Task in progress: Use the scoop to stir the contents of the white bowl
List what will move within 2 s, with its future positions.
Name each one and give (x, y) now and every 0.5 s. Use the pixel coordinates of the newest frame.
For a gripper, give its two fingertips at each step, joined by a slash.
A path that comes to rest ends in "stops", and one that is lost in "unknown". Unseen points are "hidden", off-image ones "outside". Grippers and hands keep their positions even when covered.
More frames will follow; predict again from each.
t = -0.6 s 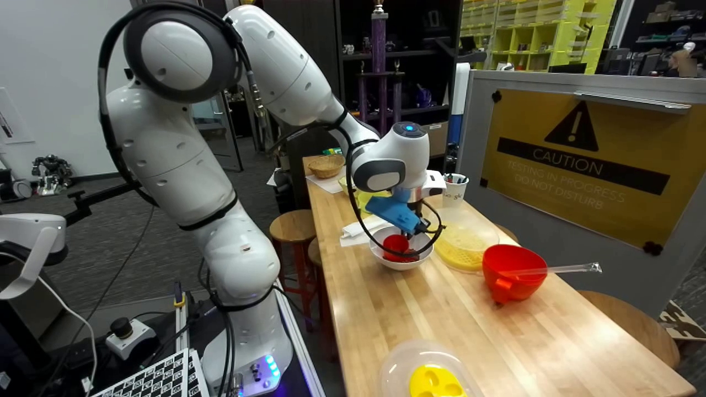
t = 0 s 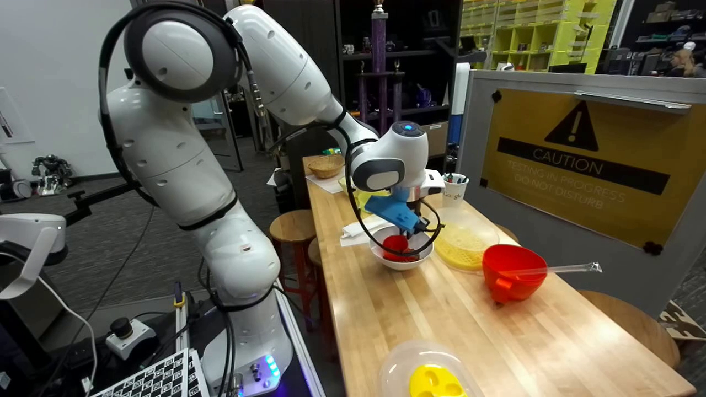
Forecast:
gripper: (408, 237)/(403, 234) (415, 239)/(397, 229) (424, 235)/(399, 222) (399, 228)/(379, 214) (379, 213)/(363, 197)

